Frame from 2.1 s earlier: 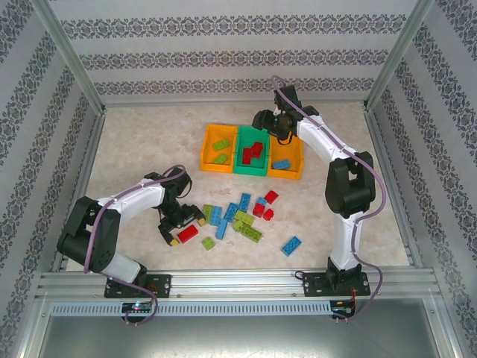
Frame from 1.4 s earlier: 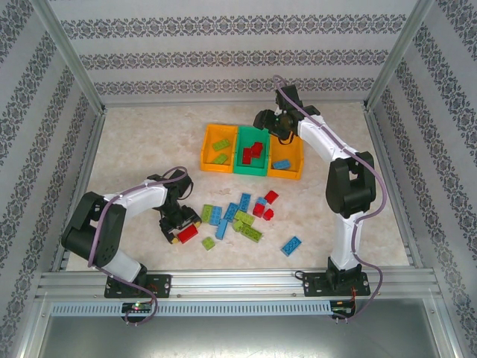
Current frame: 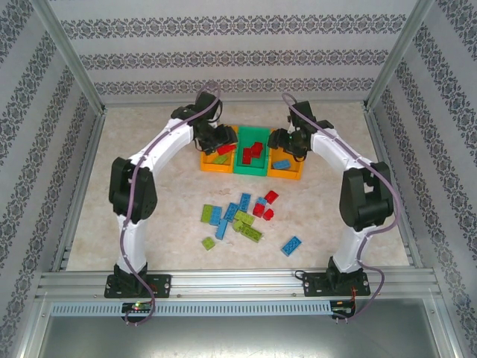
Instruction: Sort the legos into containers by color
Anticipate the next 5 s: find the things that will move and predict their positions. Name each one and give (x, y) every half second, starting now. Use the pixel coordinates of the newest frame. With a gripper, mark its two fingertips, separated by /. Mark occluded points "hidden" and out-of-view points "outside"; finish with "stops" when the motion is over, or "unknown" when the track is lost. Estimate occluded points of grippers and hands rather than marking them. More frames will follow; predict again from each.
long red brick: (226, 148) (241, 143) (251, 144) (254, 163) stops
small rounded red brick: (268, 214) (268, 214) (268, 214) (268, 214) hidden hidden hidden hidden hidden (245, 150) (245, 150)
robot's left gripper: (219, 150)/(233, 144) (239, 142)/(250, 134) (240, 144)/(254, 133) (238, 143)/(257, 129) (237, 140)/(256, 126) (235, 145)/(254, 131) (234, 146)/(253, 132) (221, 148)/(242, 136) (198, 163)/(221, 153) (193, 193)/(216, 188) (207, 203)/(226, 204)
robot's right gripper: (273, 145)/(288, 150) (275, 161)/(291, 166) (266, 195)/(283, 194) (265, 211)/(280, 205) (265, 219)/(277, 213) (265, 219)/(273, 214) (266, 202)/(273, 198) (249, 145)/(255, 146) (247, 138)/(256, 141) (245, 138)/(258, 143) (247, 137)/(261, 142)

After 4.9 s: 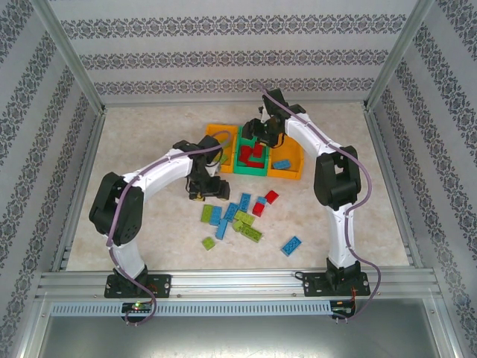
long blue brick: (221, 229) (221, 229) (221, 229) (221, 229) (221, 229) (222, 229) (223, 227) (237, 209) (264, 177) (276, 158) (281, 154)
robot's left gripper: (205, 200)/(224, 200) (211, 210)/(230, 213) (213, 221)/(233, 226) (212, 227)/(230, 230) (216, 229)/(229, 231) (217, 230)/(228, 232) (219, 229)/(224, 230) (229, 210)/(235, 212) (266, 175)/(272, 176) (271, 155)/(277, 156) (276, 154)/(285, 153)
robot's right gripper: (246, 137)/(259, 142) (257, 131)/(272, 138) (269, 130)/(284, 137) (276, 134)/(291, 142) (280, 136)/(295, 144) (288, 133)/(303, 141) (292, 132)/(308, 141) (298, 141)/(313, 150) (301, 161)/(317, 170) (301, 198)/(316, 211) (289, 220)/(305, 233)

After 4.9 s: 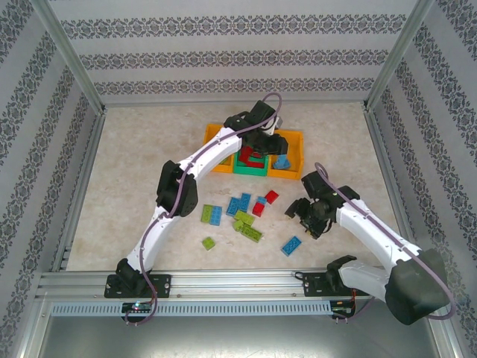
blue eight-stud brick: (291, 245) (291, 245) (290, 241) (288, 236) (291, 180) (291, 144) stops
small square green brick: (209, 243) (209, 243) (209, 243) (209, 243) (209, 243) (209, 243) (209, 243) (209, 243) (209, 243) (209, 243) (210, 223)
robot's left gripper: (276, 152)/(284, 152) (273, 152)/(291, 151) (261, 139)/(284, 140) (222, 143)/(245, 141) (200, 155)/(225, 154) (189, 168)/(214, 167) (188, 197)/(208, 196) (193, 228)/(215, 222) (197, 249)/(218, 238) (203, 248)/(217, 239) (205, 248)/(213, 243)
robot's right gripper: (291, 217)/(306, 231) (287, 230)/(303, 244) (284, 236)/(298, 249) (288, 232)/(294, 237) (298, 160)/(304, 165) (287, 138)/(296, 143) (282, 139)/(298, 146) (283, 135)/(300, 143) (292, 131)/(308, 140) (290, 136)/(307, 145) (295, 133)/(312, 143)

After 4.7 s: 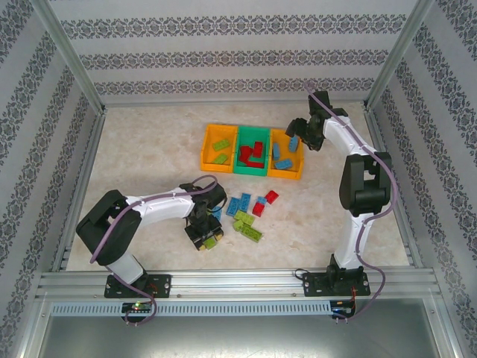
small square green brick: (209, 242) (210, 209) (210, 176) (211, 143) (215, 151) (215, 152) (215, 152) (215, 152) (214, 154) (213, 156) (211, 159)
long green brick: (251, 233) (251, 233) (251, 233) (251, 233) (251, 233) hidden hidden (240, 200) (235, 186) (227, 164) (219, 141)
robot's left gripper: (205, 247)/(216, 240) (204, 246)/(212, 242) (198, 177)/(206, 173) (207, 145)/(214, 143) (205, 149)/(222, 143) (198, 142)/(221, 133) (190, 147)/(213, 137) (185, 147)/(209, 138) (176, 163)/(200, 155) (168, 186)/(194, 178) (188, 197)/(213, 194)
robot's right gripper: (292, 135)/(308, 145) (295, 133)/(312, 143) (282, 150)/(300, 153) (259, 207)/(276, 198) (253, 235)/(267, 223) (248, 240)/(261, 227) (248, 243)/(255, 235) (244, 233)/(249, 227) (219, 165)/(225, 165) (221, 139)/(228, 142) (218, 137)/(231, 144)

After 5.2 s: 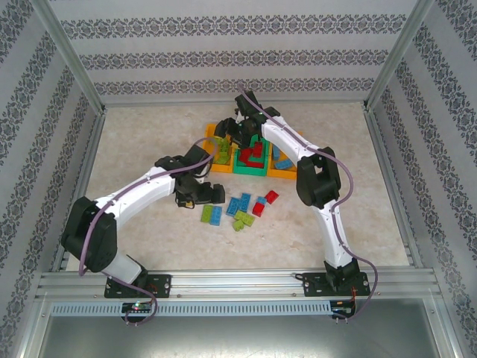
small square green brick: (211, 159) (210, 159) (210, 159) (210, 159) (210, 159) hidden hidden hidden hidden (215, 148) (214, 148)
long green brick: (219, 141) (218, 141) (218, 141) (218, 141) (218, 141) (218, 141) (218, 141) (218, 141) (219, 141) (223, 135) (225, 131)
light blue brick: (215, 216) (215, 216) (215, 216) (219, 216) (219, 216) hidden hidden hidden hidden (288, 158) (291, 159)
orange bin with green bricks: (218, 148) (218, 148) (218, 148) (218, 148) (218, 148) (218, 148) (218, 148) (218, 148) (219, 148) (223, 142) (223, 138)
robot's left gripper: (195, 203)/(220, 202) (209, 217)/(232, 218) (210, 217)/(232, 219) (214, 218)/(236, 222) (209, 218)/(228, 222) (215, 218)/(223, 220) (210, 212)/(218, 214) (255, 168)/(263, 170) (285, 164)/(291, 165) (280, 159)/(287, 159) (276, 155)/(292, 154)
robot's right gripper: (218, 136)/(231, 144) (238, 130)/(252, 139) (265, 139)/(279, 149) (268, 142)/(282, 152) (268, 142)/(283, 153) (271, 142)/(286, 151) (288, 143)/(304, 152) (303, 149)/(317, 158) (301, 156)/(310, 160) (302, 157)/(305, 158) (300, 157)/(303, 158)

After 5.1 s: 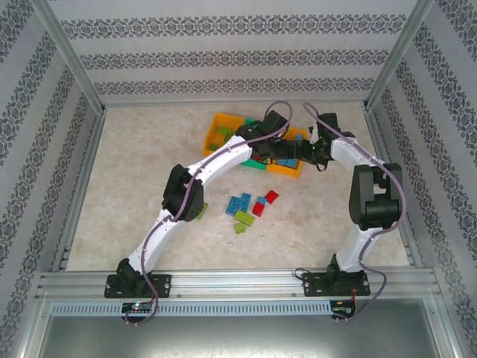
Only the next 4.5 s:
long red brick: (257, 158) (244, 177) (242, 185) (242, 185) (242, 185) (242, 185) (242, 185) (243, 185) (246, 183) (249, 181)
blue eight-stud brick: (298, 142) (281, 151) (277, 157) (277, 157) (277, 157) (277, 157) (277, 157) hidden hidden hidden
small square green brick: (213, 148) (198, 175) (195, 183) (195, 183) (195, 183) (195, 183) (195, 183) (196, 183) (199, 182) (202, 180)
long green brick: (225, 131) hidden (200, 166) (200, 166) (200, 166) (200, 166) (200, 166) (200, 166) (203, 164) (206, 162)
light blue brick: (292, 160) (282, 172) (279, 177) hidden hidden hidden hidden (280, 177) (283, 175) (286, 173)
square red brick: (259, 210) (259, 210) (259, 210) (259, 210) (259, 210) (258, 209) (255, 198) (241, 172) (242, 174) (245, 174)
orange bin with green bricks: (223, 138) (206, 166) (202, 175) (202, 175) (202, 175) (202, 175) (202, 175) (202, 174) (206, 172) (209, 170)
green bin with red bricks: (256, 145) (241, 164) (237, 172) (237, 172) (237, 172) (237, 172) (237, 172) (237, 171) (241, 170) (244, 168)
orange bin with blue bricks: (288, 151) (275, 163) (271, 169) (271, 169) (271, 169) (271, 169) (271, 169) (272, 169) (276, 167) (279, 165)
robot's left gripper: (273, 154)/(292, 153) (233, 160)/(258, 159) (194, 164)/(220, 162) (171, 165)/(198, 161) (160, 172)/(186, 166) (157, 172)/(183, 166) (156, 175)/(182, 168) (159, 179)/(185, 172) (179, 188)/(192, 184) (186, 177)/(199, 173)
robot's right gripper: (299, 157)/(302, 158) (289, 167)/(292, 168) (280, 175)/(291, 176) (271, 180)/(290, 185) (253, 206)/(270, 212) (256, 208)/(267, 212) (251, 194)/(259, 196) (238, 168)/(246, 171) (233, 158)/(248, 164) (234, 152)/(252, 158)

